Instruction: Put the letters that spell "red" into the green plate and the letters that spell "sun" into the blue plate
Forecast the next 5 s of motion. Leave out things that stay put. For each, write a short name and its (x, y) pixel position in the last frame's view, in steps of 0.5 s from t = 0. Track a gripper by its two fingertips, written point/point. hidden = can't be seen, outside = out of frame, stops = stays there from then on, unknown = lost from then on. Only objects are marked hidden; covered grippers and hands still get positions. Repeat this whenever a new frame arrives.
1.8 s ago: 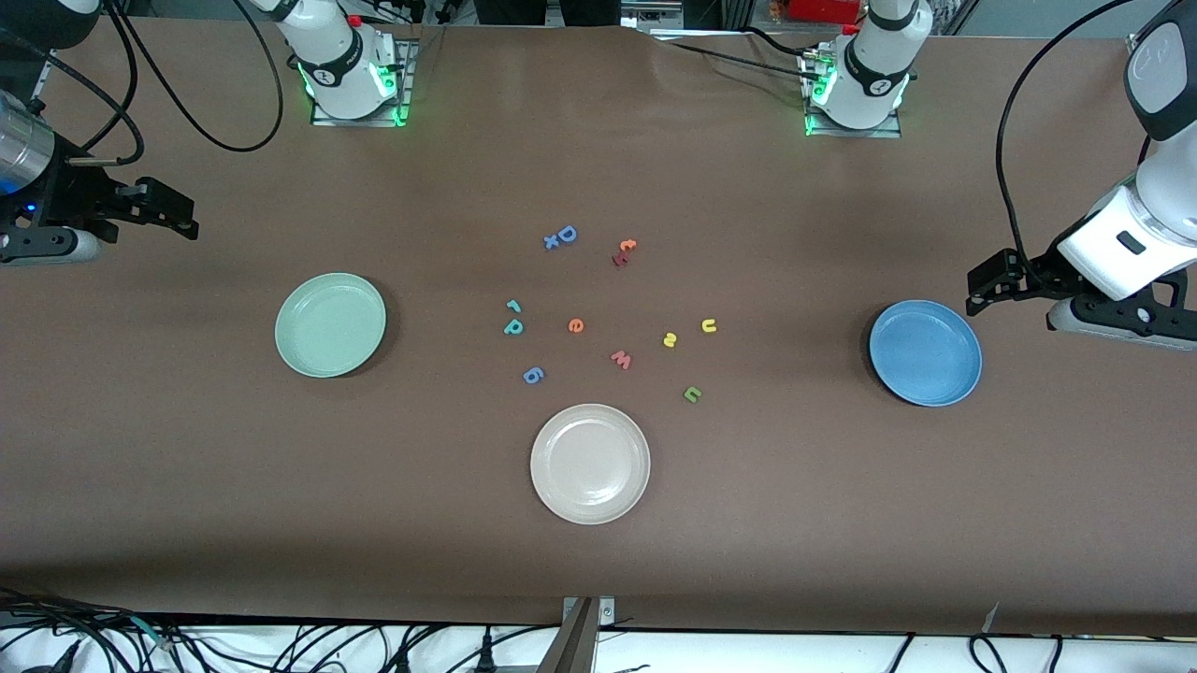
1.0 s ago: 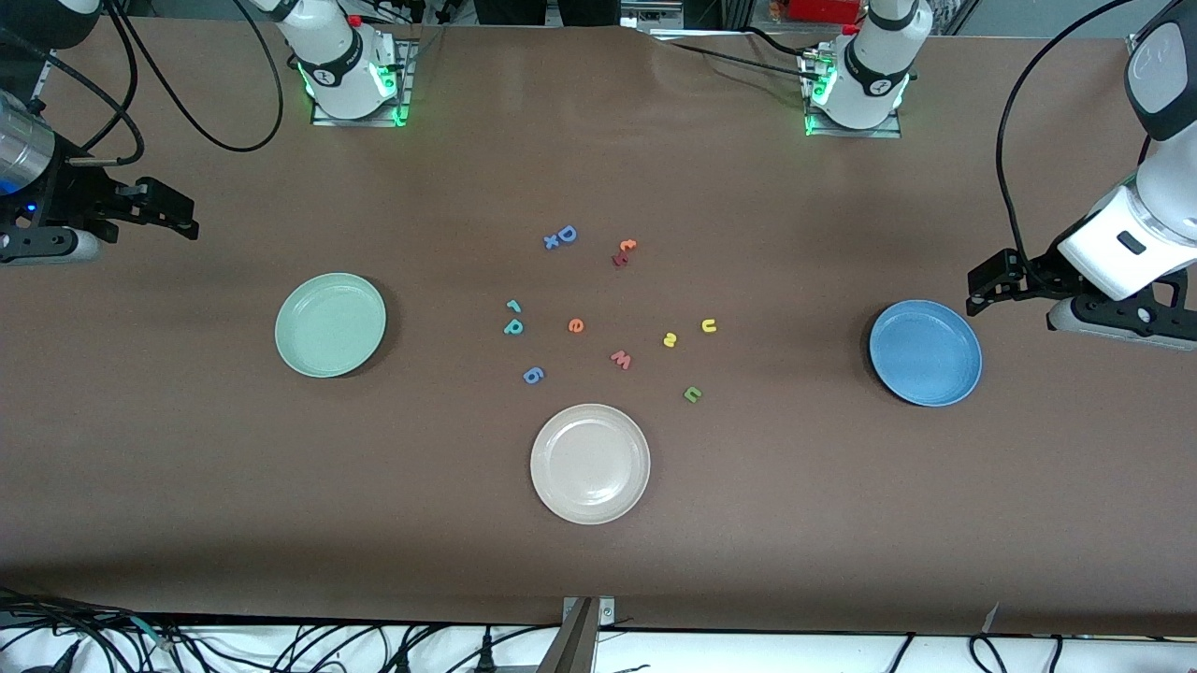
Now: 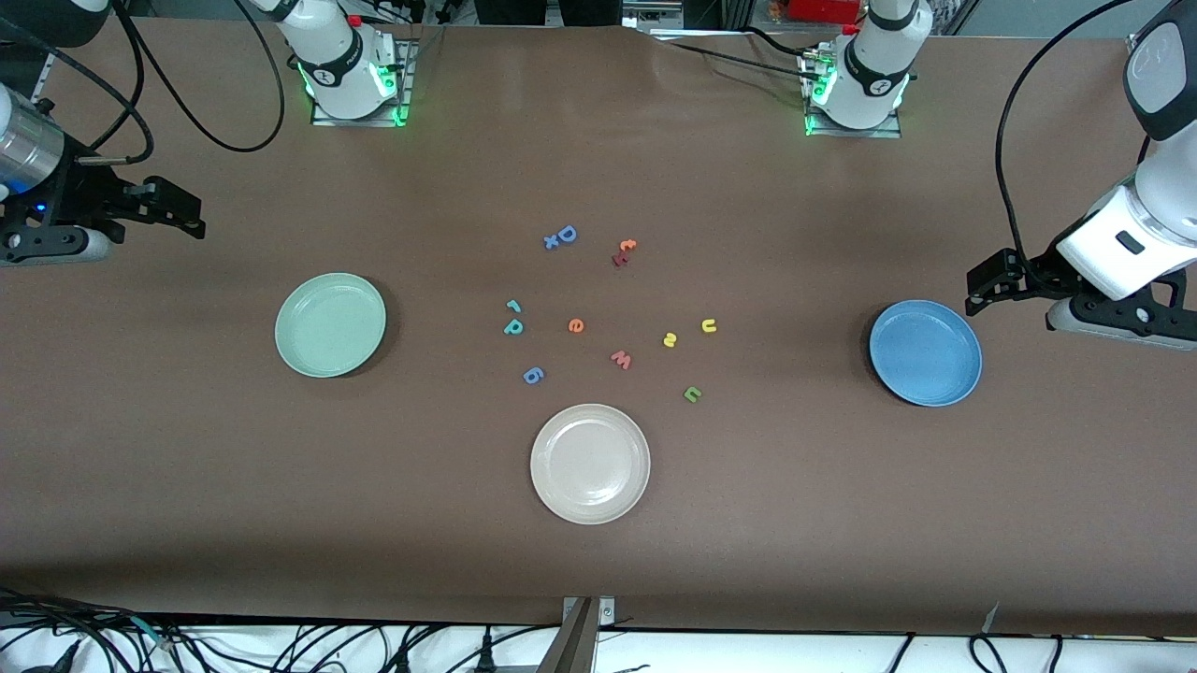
robot's left gripper: (970, 308)/(1042, 321) (968, 308)/(1040, 320) (943, 319)/(1011, 330) (797, 362)/(854, 360) (725, 348)/(777, 344) (687, 344)/(736, 348) (664, 341)/(709, 350) (644, 341)/(686, 352) (651, 340)/(692, 352) (655, 335)/(692, 346) (654, 332)/(687, 342)
robot's right gripper: (126, 236)/(199, 232) (131, 235)/(205, 231) (244, 249)/(311, 243) (405, 288)/(462, 292) (468, 315)/(516, 324) (483, 329)/(527, 337) (494, 330)/(526, 336) (502, 331)/(518, 334) (467, 330)/(484, 333) (353, 321)/(373, 321) (316, 322)/(333, 319)

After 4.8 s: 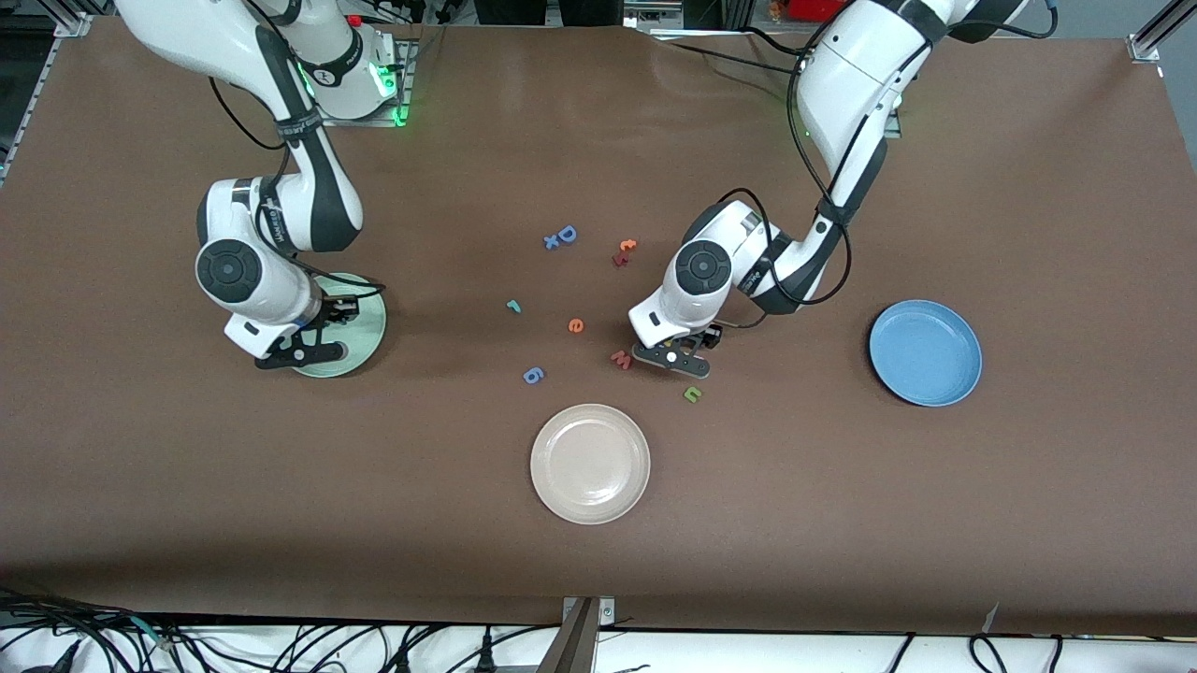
teal letter r: (512, 305) (512, 305) (512, 305) (512, 305) hidden hidden hidden (533, 260) hidden hidden hidden
robot's left gripper: (653, 332)/(690, 342) (655, 334)/(684, 342) (655, 335)/(682, 343) (657, 339)/(676, 345) (659, 341)/(670, 344) (665, 346)/(676, 349) (755, 359)/(768, 364) (862, 371)/(875, 377) (894, 360)/(906, 365) (909, 357)/(923, 362) (898, 354)/(931, 365)
robot's right gripper: (322, 322)/(340, 320) (316, 323)/(338, 320) (321, 323)/(371, 317) (418, 304)/(467, 308) (475, 307)/(517, 314) (498, 310)/(521, 314) (506, 311)/(515, 313) (510, 311)/(513, 311) (517, 274)/(543, 282) (512, 255)/(546, 266) (517, 258)/(541, 266)

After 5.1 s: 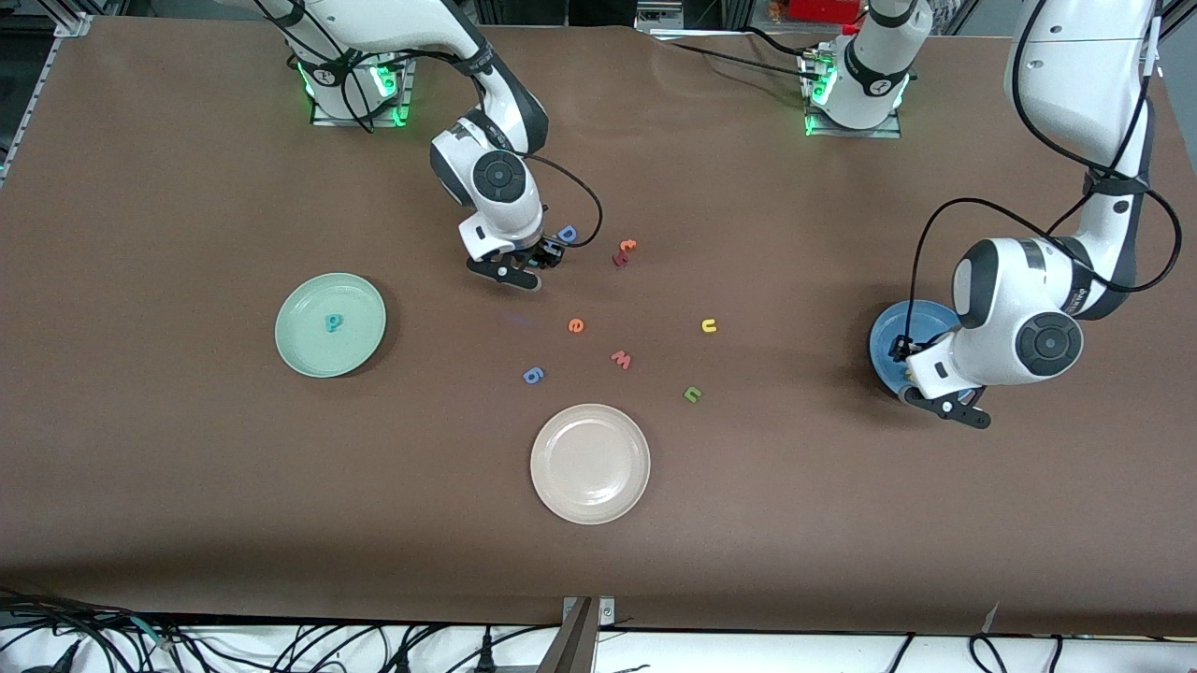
robot's left gripper: (894, 355)/(927, 366) (817, 352)/(856, 360) (756, 343)/(797, 333) (730, 336)/(767, 315) (722, 332)/(761, 312) (733, 324)/(773, 309) (700, 328)/(736, 311) (691, 332)/(726, 318) (689, 328)/(724, 316) stops
robot's right gripper: (518, 258)/(540, 266) (524, 261)/(539, 266) (520, 262)/(534, 266) (422, 294)/(438, 295) (335, 310)/(352, 309) (322, 319)/(358, 319) (394, 303)/(444, 310) (479, 309)/(526, 325) (541, 325)/(584, 344) (560, 326)/(592, 338) (564, 317)/(592, 327)

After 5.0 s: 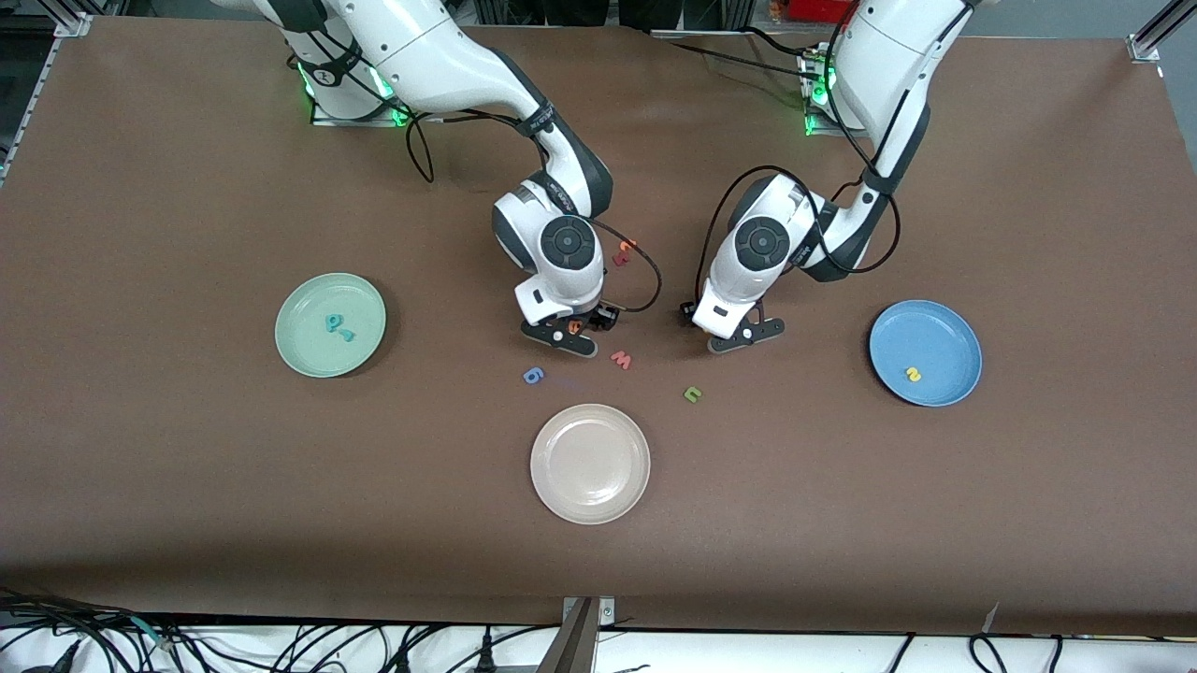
orange letter e: (576, 325) (576, 325) (572, 327) hidden hidden hidden hidden hidden hidden (350, 307) (350, 307)
robot's left gripper: (691, 320)/(724, 310) (690, 322)/(723, 312) (691, 322)/(723, 312) (695, 322)/(717, 315) (699, 322)/(714, 317) (707, 329)/(720, 325) (800, 350)/(814, 348) (876, 354)/(890, 356) (907, 349)/(926, 354) (871, 349)/(921, 356) (771, 355)/(822, 353)
robot's right gripper: (563, 317)/(592, 327) (564, 320)/(588, 329) (565, 324)/(578, 328) (510, 318)/(524, 322) (419, 324)/(435, 325) (351, 327)/(367, 325) (322, 309)/(337, 308) (334, 302)/(358, 300) (319, 309)/(370, 304) (280, 301)/(341, 293) (163, 275)/(238, 267)

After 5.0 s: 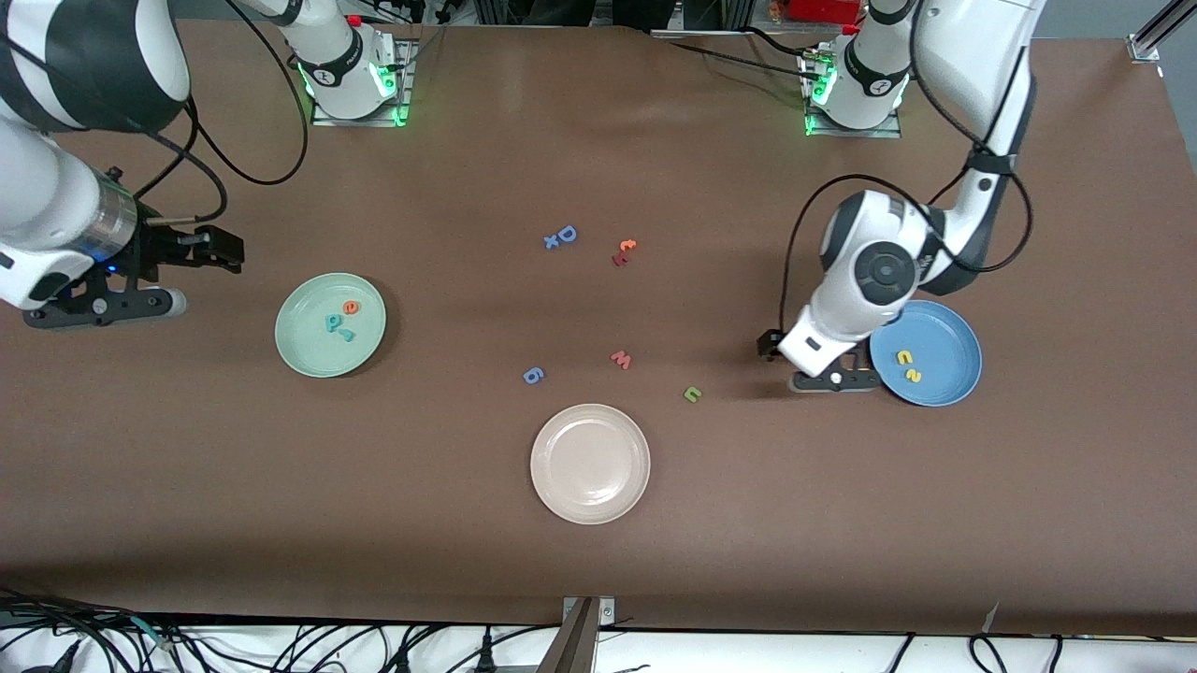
robot's left gripper: (766, 355)/(816, 353) (696, 363)/(745, 367) (693, 367)/(735, 389) (685, 379)/(722, 400) (678, 380)/(714, 400) (679, 384)/(709, 401) (685, 391)/(699, 399) (696, 400)/(709, 407) (792, 392)/(806, 400) (853, 360)/(866, 367) (901, 352)/(914, 359)
robot's right gripper: (160, 273)/(235, 265) (107, 221)/(183, 218) (102, 208)/(178, 205) (99, 210)/(176, 207) stops

